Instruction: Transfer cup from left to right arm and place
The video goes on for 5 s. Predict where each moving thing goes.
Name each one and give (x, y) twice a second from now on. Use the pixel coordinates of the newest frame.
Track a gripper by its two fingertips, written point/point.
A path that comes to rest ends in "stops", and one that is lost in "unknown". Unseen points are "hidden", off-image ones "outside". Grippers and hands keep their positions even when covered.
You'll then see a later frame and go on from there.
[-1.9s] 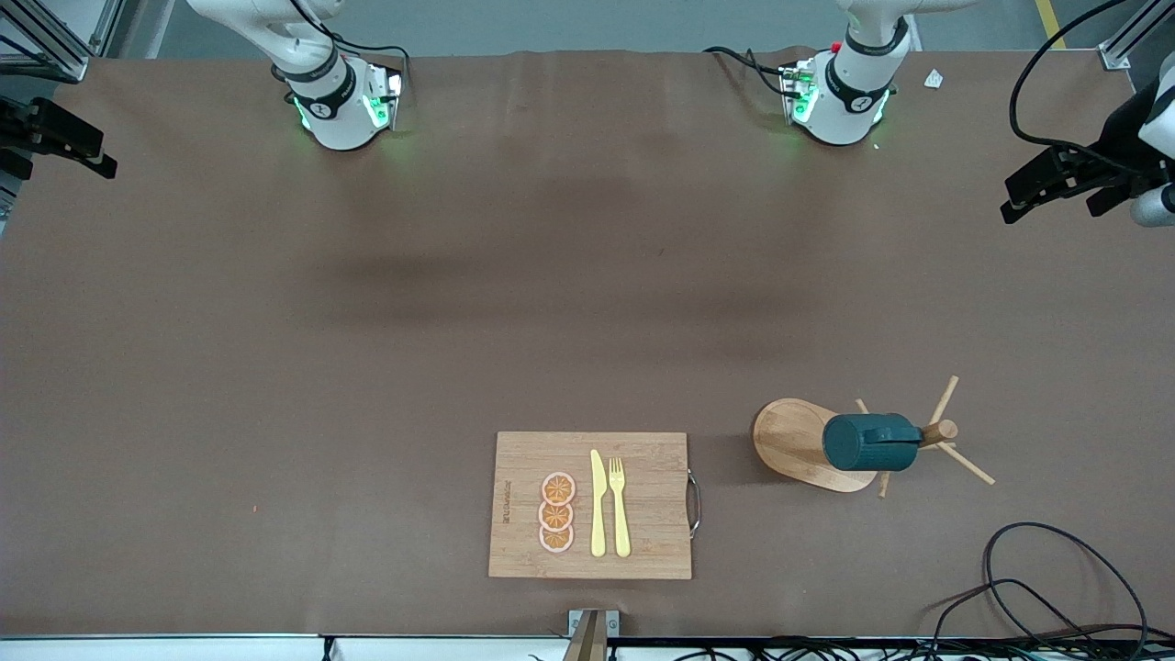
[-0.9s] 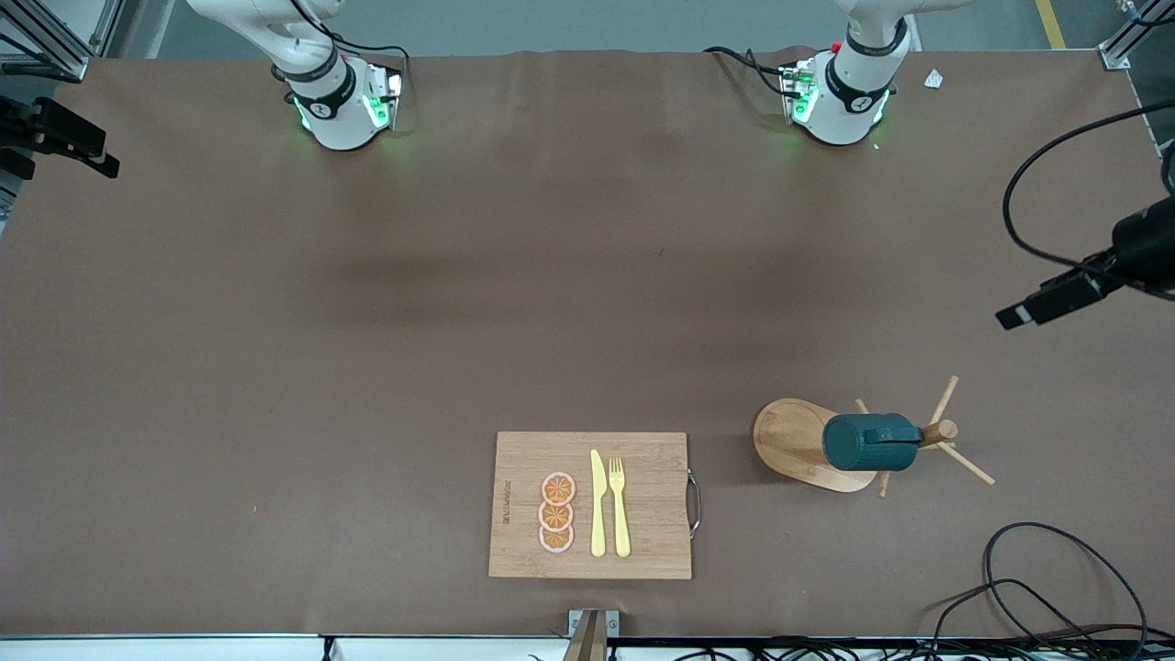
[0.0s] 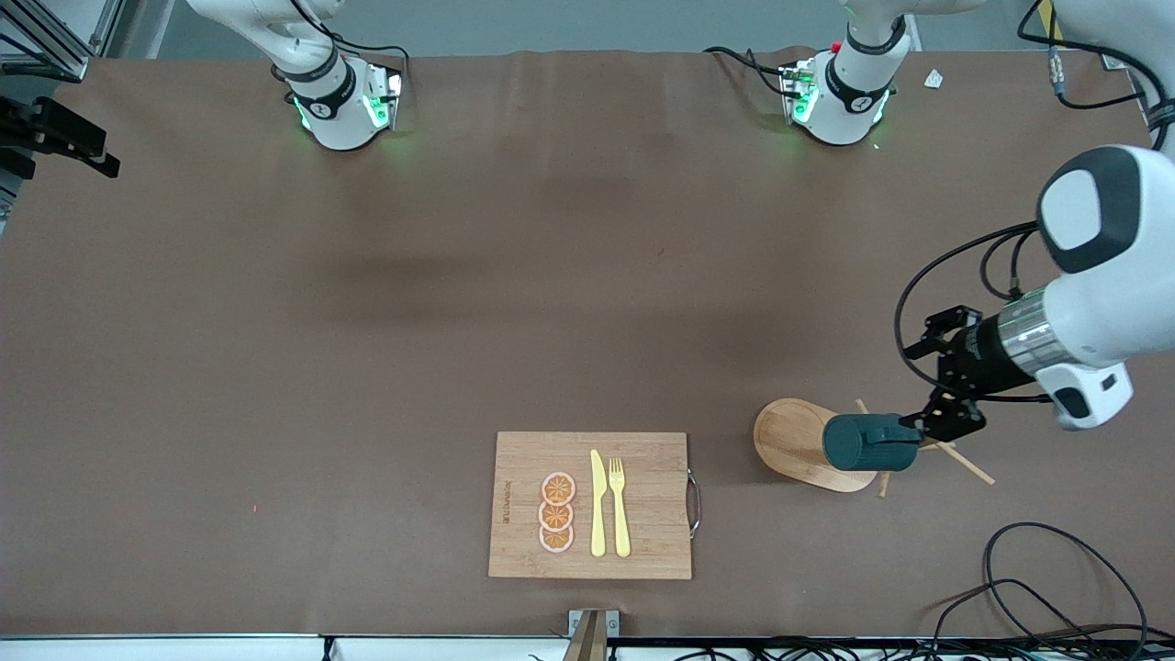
dark teal cup: (870, 442) (870, 441) (870, 438) (870, 436) (869, 437) (868, 439) (866, 441) (858, 442) (775, 410) (691, 377) (629, 355)
robot's left gripper: (906, 422)/(906, 359) (883, 436)/(882, 373) (889, 442)/(884, 378) (909, 457)/(896, 393) (894, 472)/(882, 410) (880, 472)/(870, 411) (873, 469)/(865, 414) (868, 472)/(860, 418) (802, 449)/(803, 395) (684, 399)/(708, 356) (593, 357)/(632, 329)

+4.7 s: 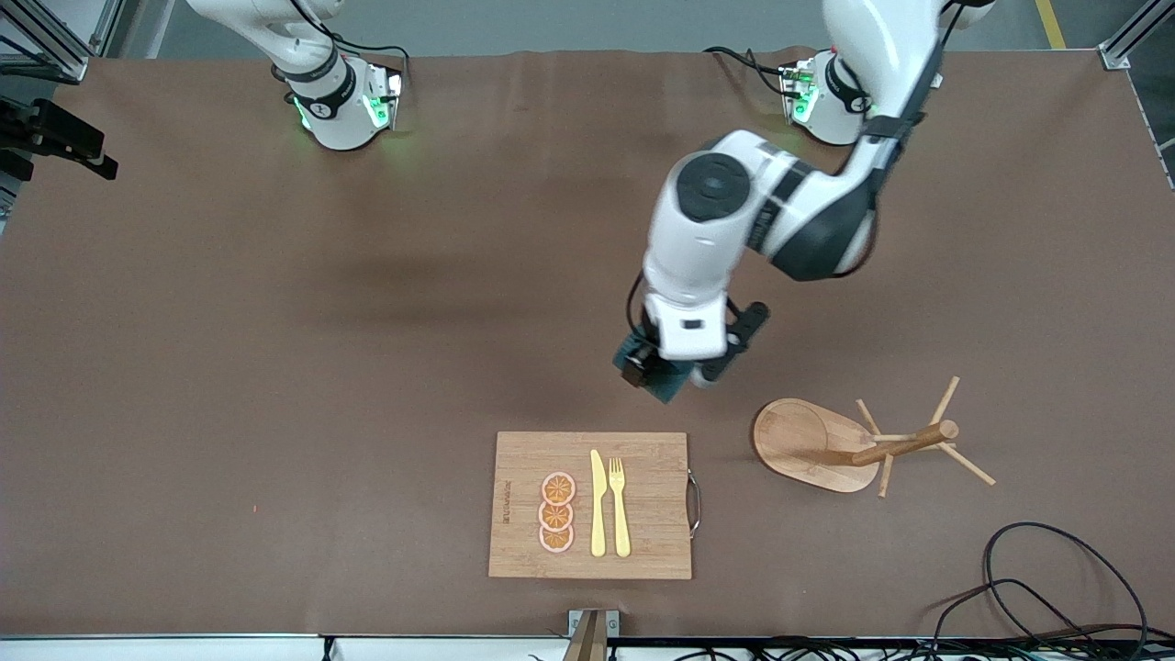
dark teal cup: (657, 364) (610, 350) (569, 338) stops
robot's left gripper: (641, 380)/(673, 344) (569, 346)/(610, 323) (546, 344)/(587, 330) (548, 355)/(589, 345) (541, 328)/(586, 317) (519, 256)/(561, 239) (542, 214)/(587, 183) (669, 264)/(724, 225) (812, 318)/(878, 285) (949, 324)/(1022, 304) (1042, 286)/(1126, 275)
robot's right gripper: (34, 174)/(113, 172) (33, 172)/(111, 171) (32, 171)/(111, 170) (30, 173)/(109, 172) (25, 174)/(106, 172) (27, 176)/(107, 175) (59, 211)/(135, 208) (141, 289)/(206, 285) (256, 291)/(318, 294) (421, 288)/(475, 298) (508, 308)/(557, 317)

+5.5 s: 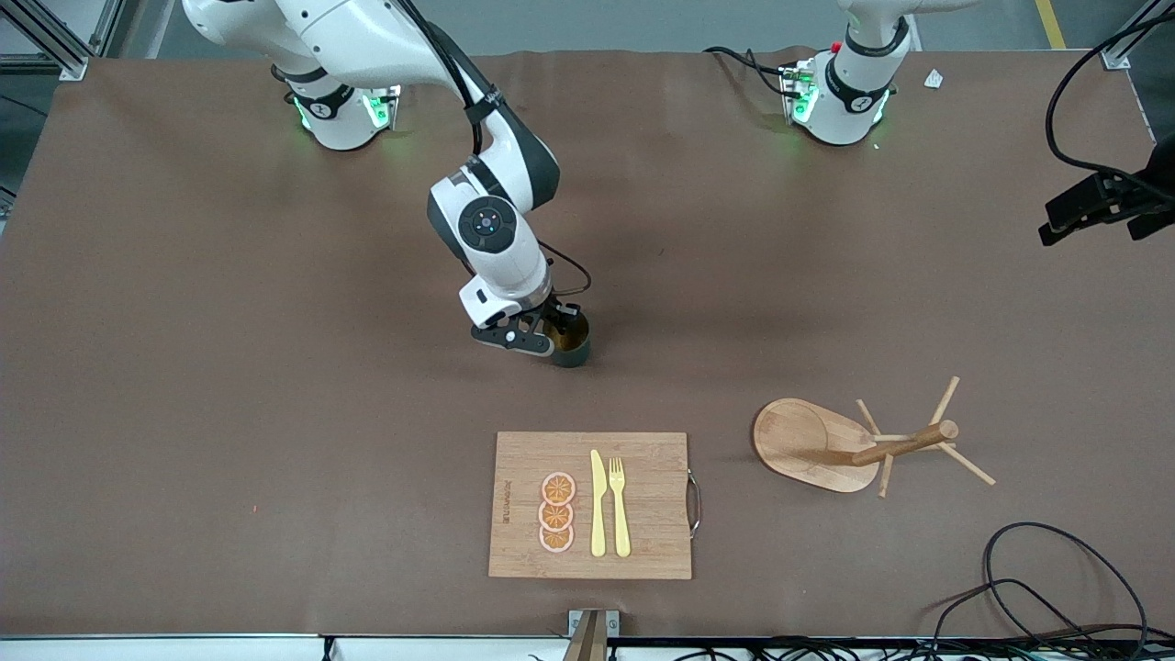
dark teal cup: (567, 338) (567, 342) (504, 347) (386, 338) (310, 335) (277, 348) (270, 351) (266, 350) stops
robot's left gripper: (1046, 239)/(1128, 234) (1045, 226)/(1126, 222) (1043, 228)/(1125, 224) (1038, 228)/(1120, 225) (1042, 228)/(1124, 225) (1040, 227)/(1123, 225) (1023, 229)/(1105, 228) (990, 237)/(1072, 240) (986, 231)/(1068, 234) (985, 238)/(1067, 241) (976, 235)/(1059, 238)
robot's right gripper: (535, 324)/(563, 329) (549, 334)/(551, 334) (478, 346)/(481, 346) (355, 340)/(357, 339) (272, 344)/(274, 343) (241, 363)/(243, 361) (243, 366)/(245, 364) (233, 364)/(234, 362) (225, 368)/(237, 357) (195, 368)/(232, 332) (183, 331)/(236, 313)

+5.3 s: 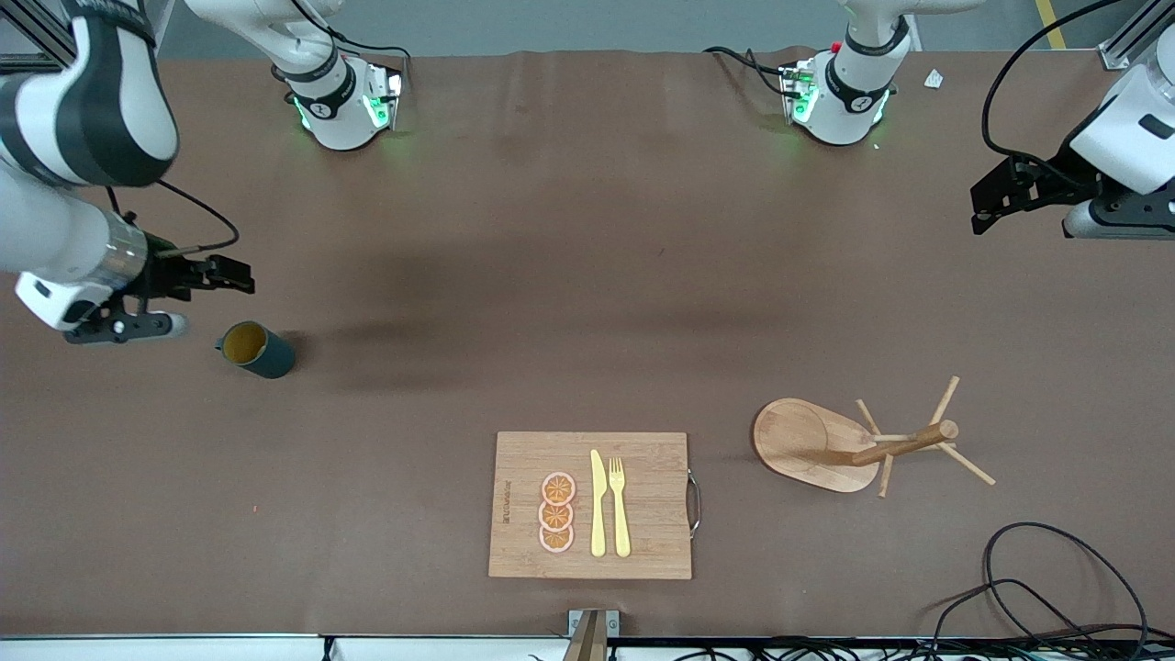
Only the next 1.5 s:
robot's left gripper: (977, 228)/(1061, 231) (976, 213)/(1058, 216) (992, 197)/(1075, 198) (995, 195)/(1078, 196)
robot's right gripper: (191, 295)/(250, 288) (111, 262)/(179, 260) (64, 250)/(135, 252) (57, 247)/(129, 250)

